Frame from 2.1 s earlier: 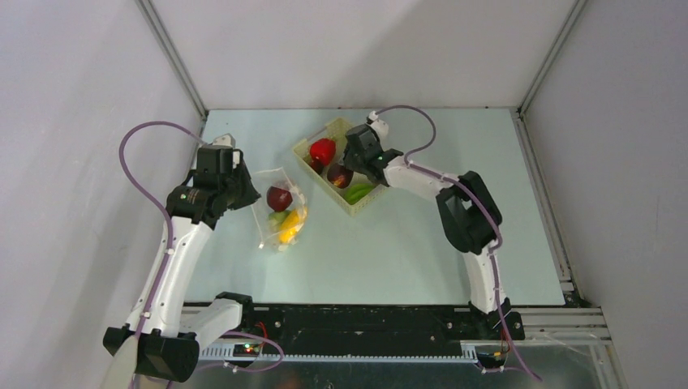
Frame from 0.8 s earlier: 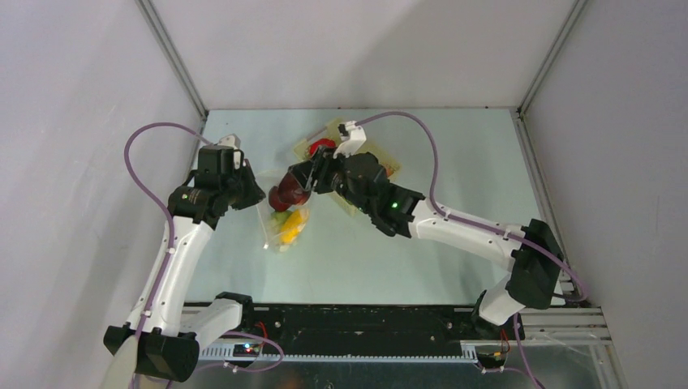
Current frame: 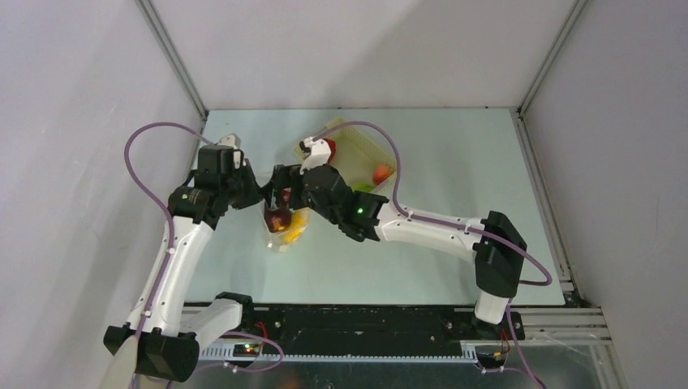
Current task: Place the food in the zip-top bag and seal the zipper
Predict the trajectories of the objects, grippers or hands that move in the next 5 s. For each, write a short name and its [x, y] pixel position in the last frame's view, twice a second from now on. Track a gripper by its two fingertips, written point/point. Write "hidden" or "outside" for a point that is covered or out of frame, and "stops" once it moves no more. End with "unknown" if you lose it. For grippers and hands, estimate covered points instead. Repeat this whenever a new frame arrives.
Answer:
orange-pink peach: [382, 174] [382, 174] [382, 174] [382, 174] [382, 174] [382, 175] [382, 178] [382, 177] [376, 169] [359, 158] [323, 175]
right gripper: [265, 196]/[282, 207] [286, 187]/[300, 197] [324, 162]/[336, 176] [334, 164]/[354, 178] [338, 175]/[367, 185] [343, 177]/[371, 186] [345, 180]/[373, 190] [346, 179]/[374, 188] [347, 170]/[371, 179] [342, 158]/[361, 166] [314, 172]/[332, 184]

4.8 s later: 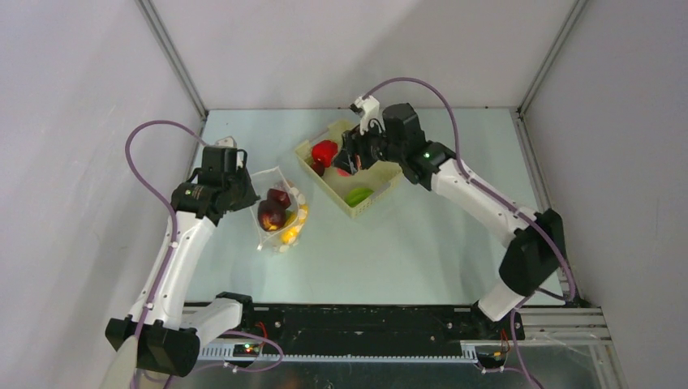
orange-pink peach: [346, 165] [285, 193] [282, 202] [287, 204] [296, 207] stops
right gripper: [335, 162]/[354, 173] [279, 189]/[296, 202] [269, 198]/[289, 209] [273, 201]/[291, 216] [279, 200]/[297, 217] [290, 187]/[307, 205] [320, 173]/[333, 188] [341, 167]/[352, 179] [342, 171]/[353, 185] [344, 180]/[357, 193] [350, 184]/[361, 195]

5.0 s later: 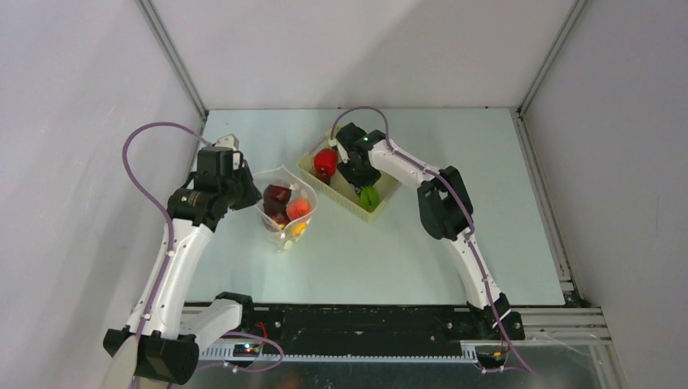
green star fruit: [369, 198] [379, 199] [382, 201] [384, 201] [386, 201] [387, 200] [377, 180] [317, 181] [282, 191] [280, 201] [282, 201]
small dark maroon fruit: [324, 177] [332, 186] [333, 188] [333, 188] [333, 188] [333, 188] [333, 188] hidden hidden hidden hidden
right gripper: [350, 185]/[361, 196] [349, 180]/[359, 190] [353, 182]/[367, 195] [358, 189]/[375, 202] [364, 195]/[381, 204] [369, 195]/[384, 203] [364, 178]/[377, 188] [317, 193]/[338, 204] [279, 197]/[299, 206] [274, 203]/[292, 213] [273, 204]/[292, 212]

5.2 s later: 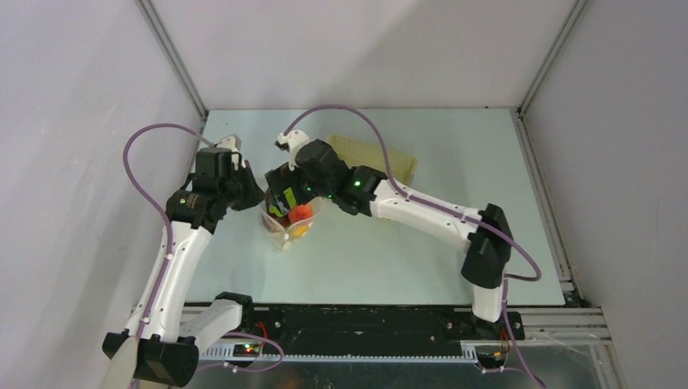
red bell pepper: hidden [331, 173] [331, 173] [331, 173] [331, 173] [331, 174] [335, 176] [344, 164] [311, 166] [294, 182] [287, 198]
right gripper: [272, 204]/[292, 212] [318, 156]/[333, 161] [321, 157]/[337, 164] [322, 158]/[340, 167] [322, 163]/[341, 173] [322, 167]/[343, 177] [328, 171]/[347, 182] [335, 160]/[353, 173] [297, 168]/[316, 185] [282, 186]/[301, 201] [275, 195]/[293, 208]

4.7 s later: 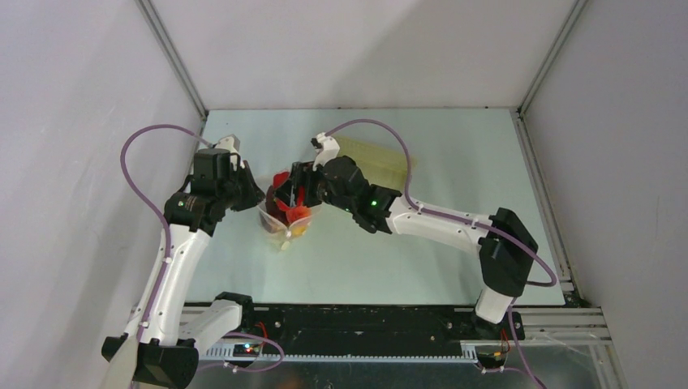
red bell pepper: [288, 191] [286, 202] [283, 210] stops
right gripper: [277, 192]/[297, 206] [273, 196]/[291, 209] [277, 197]/[295, 208] [308, 190]/[326, 196] [330, 183]/[349, 183] [327, 178]/[345, 177] [326, 185]/[346, 183] [326, 188]/[348, 190] [326, 189]/[348, 192] [329, 193]/[348, 197] [334, 193]/[350, 197]

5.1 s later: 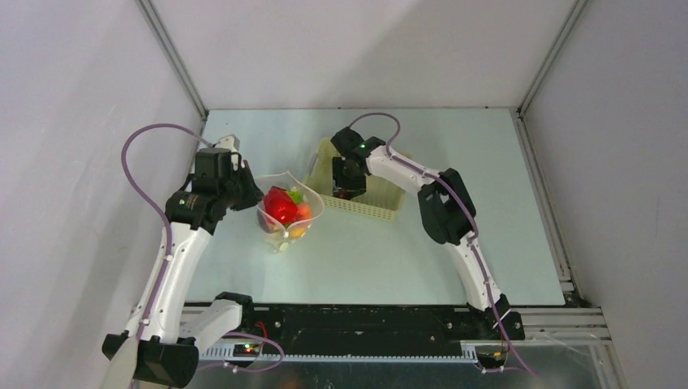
small dark maroon fruit: [344, 193] [348, 173] [301, 192] [306, 194] [312, 205] [313, 207] [313, 207] [313, 207] [312, 206] [310, 211] [305, 228]
yellow elongated food: [298, 230] [298, 230] [298, 230] [298, 230] [298, 230] [298, 230] [298, 230] [298, 230] [297, 230] [297, 233] [297, 244]
right gripper: [337, 192]/[353, 197] [341, 169]/[356, 174] [293, 190]/[310, 200] [294, 192]/[311, 202] [295, 199]/[311, 210] [295, 198]/[309, 210] [302, 196]/[315, 207] [311, 195]/[322, 204] [315, 194]/[322, 202] [315, 197]/[320, 204] [312, 207]/[317, 212]

